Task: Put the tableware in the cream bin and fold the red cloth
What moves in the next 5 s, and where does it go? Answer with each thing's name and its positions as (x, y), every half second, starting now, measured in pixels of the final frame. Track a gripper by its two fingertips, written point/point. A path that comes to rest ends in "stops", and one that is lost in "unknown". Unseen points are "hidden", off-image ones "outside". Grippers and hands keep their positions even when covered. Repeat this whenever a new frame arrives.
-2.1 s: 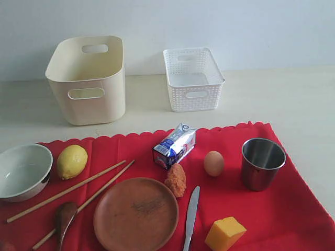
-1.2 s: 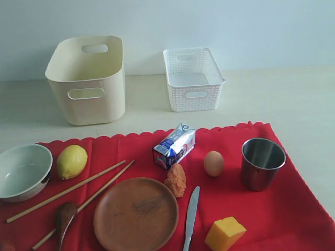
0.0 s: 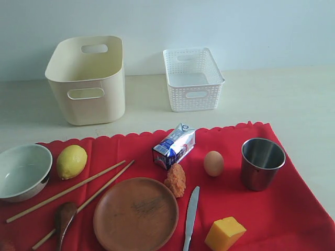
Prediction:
brown egg: (214, 164) (214, 164) (214, 164) (214, 164) (214, 164) (214, 164) (215, 164) (209, 130) (197, 71) (196, 54) (192, 78)
robot's right gripper: outside outside (286, 75)/(287, 75) (211, 112)/(232, 100) (196, 147)/(219, 128) (195, 162)/(219, 145) (199, 175)/(221, 159) (199, 151)/(216, 140) (182, 63)/(201, 54) (182, 57)/(199, 51) (182, 80)/(197, 74)

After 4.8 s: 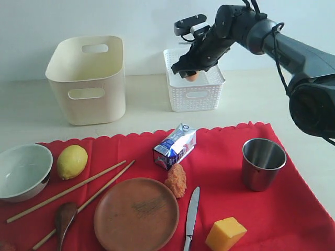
brown egg: (192, 74) (193, 84) (195, 86) (195, 89) stops
yellow cheese wedge: (225, 234) (225, 234) (225, 234) (225, 234) (225, 234) (225, 234) (225, 234) (225, 234) (225, 234) (225, 234) (215, 185)
robot's right gripper: (181, 75)/(196, 69) (183, 84)/(198, 77) (185, 86)/(200, 79) (185, 68)/(207, 58) (175, 62)/(202, 56) (199, 105)/(230, 93) (200, 186)/(227, 156) (207, 230)/(233, 195) outside/(232, 223) outside/(230, 224) (203, 205)/(224, 180)

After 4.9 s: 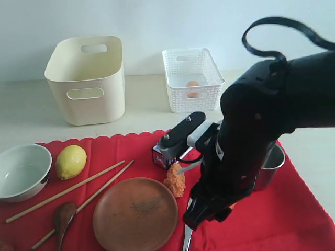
brown egg: (195, 89) (195, 89) (195, 89) (195, 89) (198, 91) (200, 94) (201, 96) (201, 96) (200, 96) (199, 96) (196, 96)
yellow cheese wedge: (219, 203) (204, 133) (189, 63) hidden (182, 82) (179, 82) (176, 82) (176, 82) hidden hidden hidden
robot's right gripper: (205, 221)/(225, 195) (183, 86)/(205, 65) (180, 57)/(196, 45) (177, 76)/(192, 65) (178, 79)/(192, 68) (176, 67)/(204, 50) (171, 62)/(202, 51) (148, 117)/(184, 103) (141, 128)/(185, 121) (147, 134)/(190, 135) (150, 143)/(192, 147)

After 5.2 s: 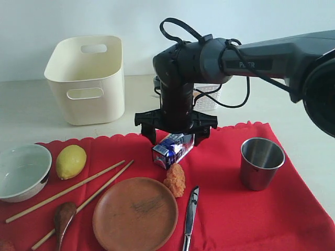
blue and white milk carton: (174, 146) (177, 130) (188, 79) (212, 46) (210, 53) (198, 64) (199, 72) (198, 76) (196, 75) stops
orange fried chicken piece: (176, 180) (185, 185) stops
robot's right gripper: (154, 142)/(194, 144) (164, 128)/(189, 128) (163, 56)/(191, 50) (193, 35)/(216, 31) (190, 40)/(208, 35) (183, 58)/(199, 52) (186, 68)/(201, 61) (182, 55)/(206, 43) (183, 39)/(211, 28) (158, 40)/(187, 31) (154, 106)/(181, 86)

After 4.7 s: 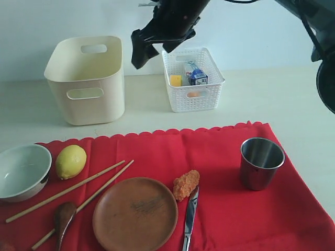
orange fried chicken piece: (186, 185) (186, 185) (186, 185) (186, 185) (187, 186) (187, 125) (187, 48) (190, 55) (188, 75) (197, 91) (199, 94)
robot's right gripper: (135, 65)/(164, 51) (171, 130)/(191, 103) (195, 185)/(181, 154) (193, 194)/(178, 169) (193, 198)/(183, 180) (200, 175)/(192, 155) (179, 52)/(191, 36) (184, 57)/(198, 51) (179, 86)/(190, 80) (174, 75)/(195, 63) (162, 37)/(188, 29)

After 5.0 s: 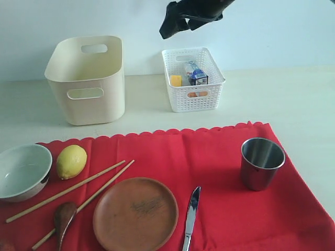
yellow lemon: (72, 162) (72, 162) (72, 162) (72, 162) (70, 162) (72, 163) (72, 164) (71, 165) (70, 165) (119, 102) (168, 39)
pale ceramic bowl: (22, 173) (22, 173) (22, 173) (22, 173) (22, 173) (20, 173) (17, 176) (15, 178) (12, 180) stops
robot's right gripper: (162, 37)/(188, 29) (107, 100)/(134, 88) (49, 153)/(83, 132) (55, 152)/(91, 135) (58, 152)/(97, 145) (45, 155)/(86, 154) (51, 163)/(82, 163) (54, 163)/(85, 163) (55, 163)/(83, 163) (57, 153)/(86, 149) (154, 38)/(180, 34)

